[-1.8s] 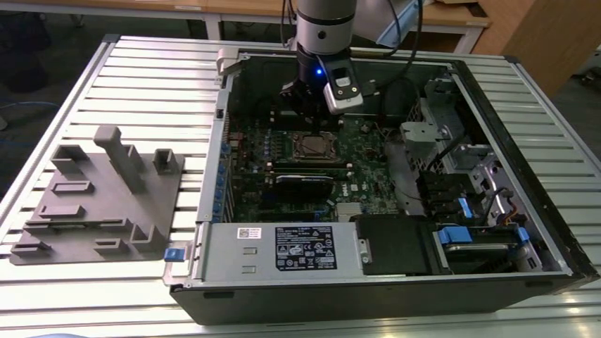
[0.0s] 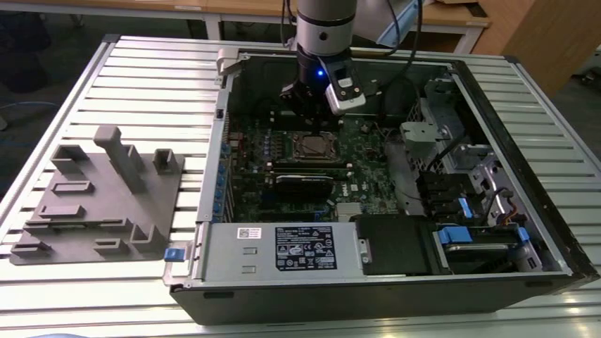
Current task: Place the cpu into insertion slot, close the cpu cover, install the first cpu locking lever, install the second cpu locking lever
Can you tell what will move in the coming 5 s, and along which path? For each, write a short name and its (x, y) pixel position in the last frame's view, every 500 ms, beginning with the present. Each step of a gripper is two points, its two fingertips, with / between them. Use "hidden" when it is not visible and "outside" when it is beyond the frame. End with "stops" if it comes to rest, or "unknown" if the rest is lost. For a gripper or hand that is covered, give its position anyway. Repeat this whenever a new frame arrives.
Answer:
gripper: (318, 139)/(318, 139) (318, 140)/(318, 140) (318, 143)/(318, 143) (318, 144)/(318, 144) (319, 146)/(318, 146) (319, 148)/(318, 147) (319, 149)/(319, 149) stops

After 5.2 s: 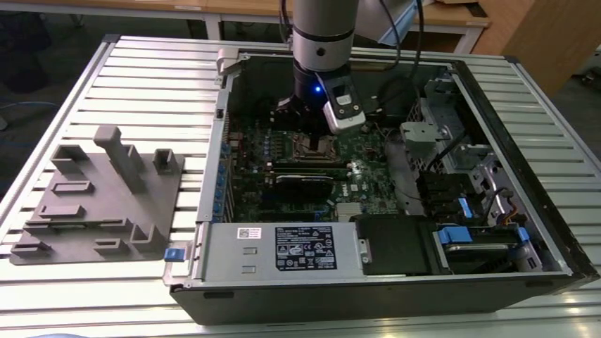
gripper: (317, 153)/(316, 153) (315, 154)/(315, 154) (313, 154)/(313, 154) (313, 154)/(313, 154) (313, 154)/(313, 154) (310, 155)/(310, 155) (308, 156)/(308, 156) stops

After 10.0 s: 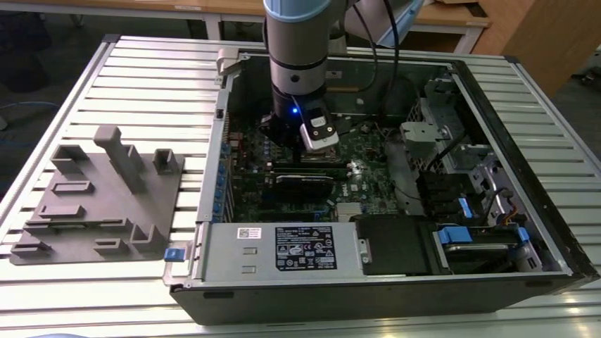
gripper: (300, 165)/(300, 165) (300, 165)/(300, 165) (300, 165)/(299, 165) (299, 164)/(299, 164) (298, 164)/(298, 164) (298, 163)/(298, 163) (298, 163)/(298, 163) (298, 159)/(298, 159) (299, 154)/(299, 154) (299, 150)/(299, 150) (299, 147)/(299, 147)

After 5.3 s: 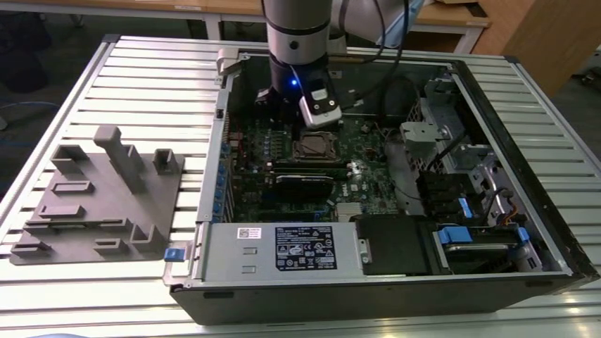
gripper: (300, 145)/(299, 145) (301, 144)/(300, 144) (306, 144)/(306, 144) (309, 144)/(309, 144) (309, 145)/(309, 145) (310, 147)/(309, 147) stops

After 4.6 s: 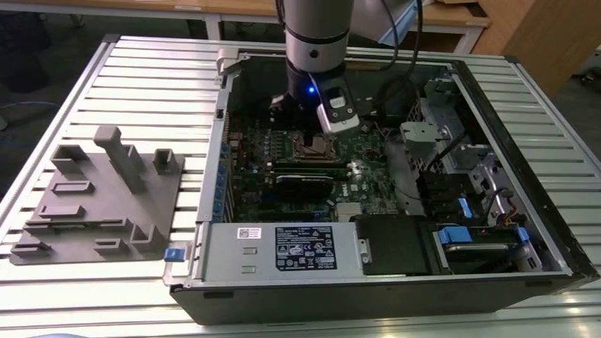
gripper: (311, 150)/(311, 150) (311, 151)/(311, 151) (310, 153)/(310, 153) (309, 155)/(309, 155) (309, 158)/(308, 158) (307, 162)/(307, 162) (305, 164)/(304, 164) stops

